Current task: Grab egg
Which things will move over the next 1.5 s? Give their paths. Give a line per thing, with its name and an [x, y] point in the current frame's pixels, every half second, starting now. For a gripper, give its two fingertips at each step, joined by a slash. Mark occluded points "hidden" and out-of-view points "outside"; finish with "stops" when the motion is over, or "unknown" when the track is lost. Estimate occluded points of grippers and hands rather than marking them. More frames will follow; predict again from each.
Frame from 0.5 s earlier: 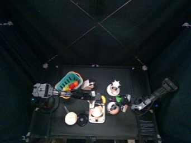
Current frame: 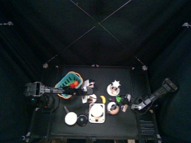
left gripper: [92, 93]/[91, 101] [89, 93]/[88, 100] [91, 96]/[88, 103] [92, 97]/[88, 104]

